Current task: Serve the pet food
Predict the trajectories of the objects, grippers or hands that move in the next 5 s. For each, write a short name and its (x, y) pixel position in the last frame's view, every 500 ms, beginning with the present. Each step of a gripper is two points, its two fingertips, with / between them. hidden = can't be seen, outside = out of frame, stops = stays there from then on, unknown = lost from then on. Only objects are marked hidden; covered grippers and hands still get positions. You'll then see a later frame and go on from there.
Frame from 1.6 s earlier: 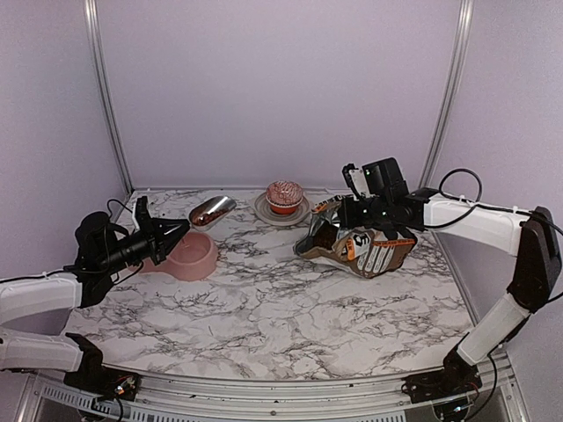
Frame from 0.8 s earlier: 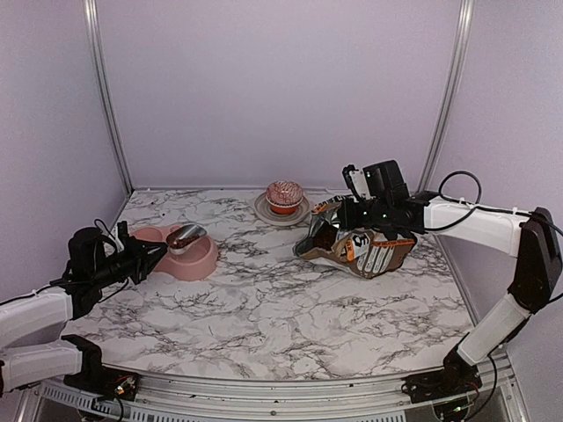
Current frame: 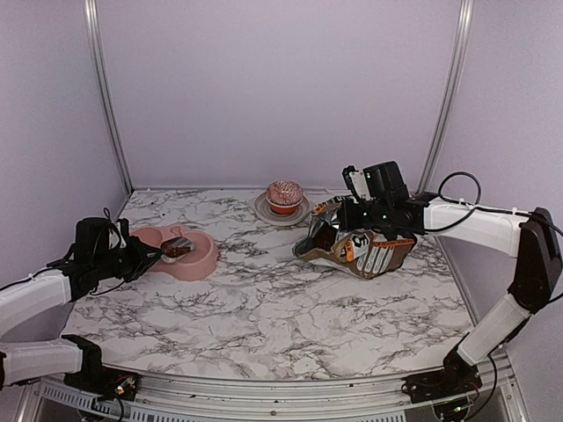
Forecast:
metal scoop: (176, 249) (173, 250) (171, 251) (175, 248) (176, 243) (175, 240) (176, 237) (183, 231) (204, 232) (225, 233) (245, 245)
brown pet food bag: (359, 243) (359, 243) (359, 243) (359, 243) (359, 243) (358, 243) (357, 244) (355, 245) (350, 249) (344, 253) (340, 255)
robot's left gripper: (159, 254)/(161, 252) (159, 258)/(160, 256) (158, 254)/(160, 253) (163, 251)/(165, 250) (164, 251)/(167, 250) (163, 243)/(166, 243) (163, 237)/(166, 237) (168, 232)/(171, 231) (185, 239)/(188, 238) (203, 233)/(205, 233) (219, 247)/(220, 247)
robot's right gripper: (339, 214)/(339, 214) (339, 214)/(339, 214) (339, 214)/(339, 214) (339, 214)/(339, 214) (339, 215)/(339, 215) (338, 215)/(338, 215) (335, 216)/(335, 216) (326, 220)/(326, 220) (313, 229)/(313, 229) (297, 234)/(297, 234) (286, 237)/(286, 237)

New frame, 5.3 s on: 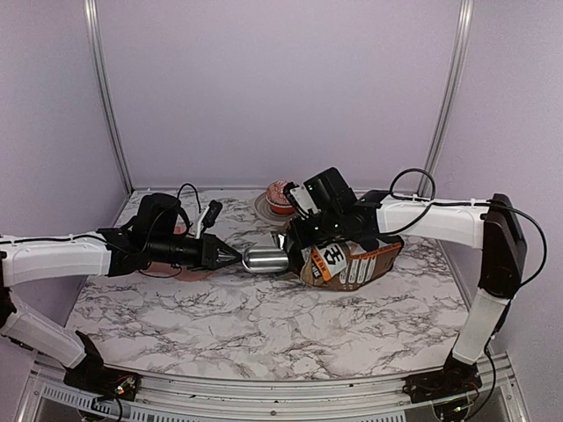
metal scoop: (262, 258) (273, 257) (283, 256) (286, 258) (275, 263) (251, 268) (259, 267) (264, 264) (267, 262) (272, 262) (277, 263)
brown pet food bag: (340, 256) (340, 256) (340, 257) (340, 257) (333, 261) (317, 267) stops
robot's left gripper: (239, 259)/(240, 258) (252, 262)/(254, 262) (265, 255)/(267, 255) (268, 259)/(271, 258) (259, 261)/(262, 261) (230, 271)/(233, 271) (243, 270)/(246, 270) (250, 268)/(253, 268) (252, 268)/(254, 267) (255, 269)/(257, 268) (261, 268)/(263, 267)
robot's right gripper: (291, 235)/(291, 235) (292, 237)/(292, 237) (294, 237)/(294, 237) (294, 237)/(294, 237) (283, 245)/(283, 245) (258, 255)/(258, 255) (260, 255)/(260, 255) stops

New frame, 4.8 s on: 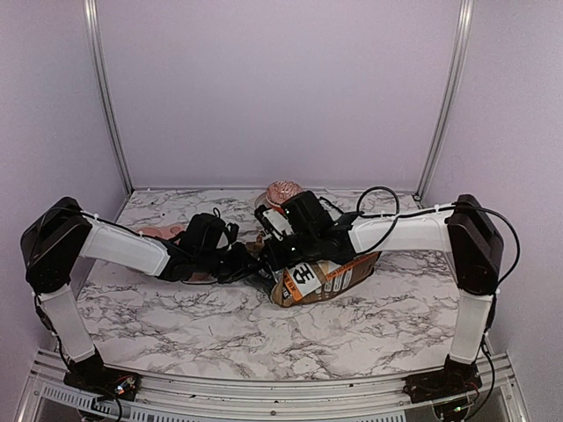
metal scoop: (276, 263) (278, 263) (275, 269) (272, 274) (269, 274) (267, 272) (263, 270) (259, 268) (256, 266) stops
robot's left gripper: (259, 269)/(261, 268) (263, 268)/(265, 267) (256, 273)/(258, 272) (253, 276)/(255, 275) (248, 277)/(250, 276) (247, 275)/(249, 274) (242, 272)/(244, 271) (239, 274)/(240, 273) (234, 272)/(235, 271) (231, 268)/(232, 267) (230, 267)/(231, 266)
robot's right gripper: (260, 258)/(260, 258) (262, 257)/(262, 257) (266, 255)/(266, 255) (276, 250)/(276, 250) (275, 253)/(275, 253) (273, 259)/(273, 259) (273, 258)/(273, 258) (274, 257)/(274, 257) (273, 257)/(273, 257) (273, 254)/(273, 254) (275, 251)/(275, 251)

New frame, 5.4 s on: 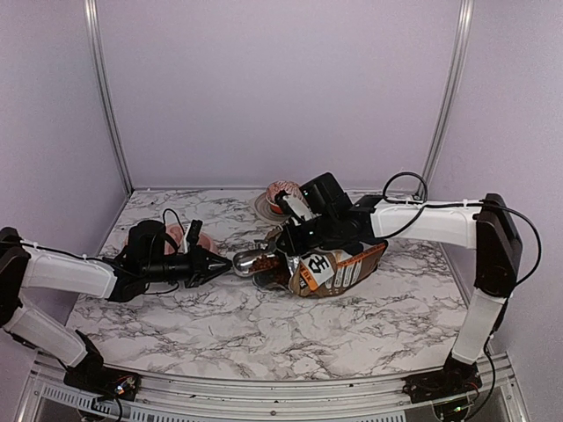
metal scoop: (252, 262) (249, 252) (243, 242) (236, 232) (219, 223) (189, 227) (163, 233) (146, 236) (139, 241) (133, 245) (126, 247)
robot's left gripper: (230, 266)/(231, 264) (225, 257)/(226, 255) (219, 251)/(219, 249) (211, 241)/(212, 239) (196, 235)/(196, 233) (167, 237)/(167, 235) (146, 245)/(146, 243) (130, 248)/(130, 246) (126, 254)/(125, 251) (120, 256)/(120, 253) (112, 252)/(113, 249)
robot's right gripper: (279, 244)/(279, 244) (280, 243)/(280, 243) (284, 239)/(284, 239) stops

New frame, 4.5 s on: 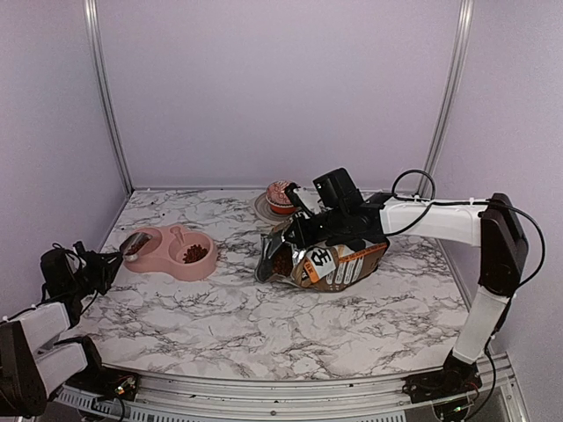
metal scoop: (134, 245) (127, 247) (124, 249) (122, 248) (124, 246) (128, 242) (148, 232) (188, 227) (226, 256) (245, 275) (259, 273)
robot's left gripper: (120, 256)/(121, 254) (113, 252)/(113, 250) (112, 255)/(113, 253) (110, 252)/(111, 250) (112, 244)/(113, 242) (118, 242)/(120, 240) (122, 229)/(124, 228) (168, 227)/(171, 226) (198, 256)/(199, 256) (222, 274)/(223, 274) (240, 274)/(242, 273)
robot's right gripper: (287, 236)/(287, 236) (287, 237)/(287, 237) (286, 239)/(286, 239) (286, 239)/(286, 239) (286, 241)/(286, 241) (286, 242)/(286, 242) (286, 242)/(286, 242) (286, 241)/(286, 241) (271, 254)/(271, 254) (273, 253)/(273, 253) (275, 252)/(275, 252)

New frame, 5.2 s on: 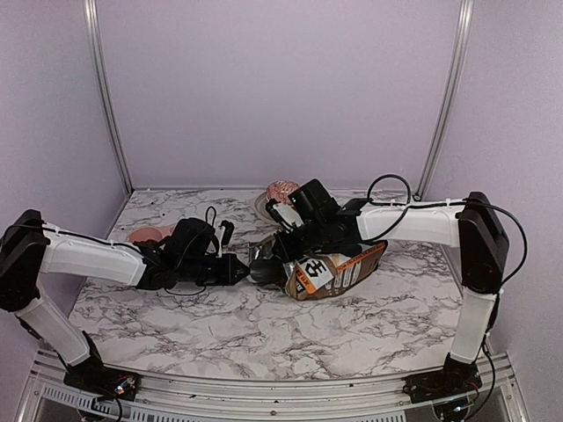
metal scoop: (265, 271) (271, 270) (274, 269) (276, 270) (278, 273) (281, 273) (283, 273) (283, 273) (282, 273) (277, 274) (274, 273)
robot's left gripper: (245, 271)/(247, 271) (252, 272)/(255, 271) (259, 271)/(261, 271) (257, 275)/(259, 273) (260, 276)/(262, 275) (262, 277)/(263, 276) (266, 275)/(268, 274) (266, 275)/(267, 273) (264, 276)/(265, 275) (259, 278)/(260, 277) (256, 276)/(257, 274)

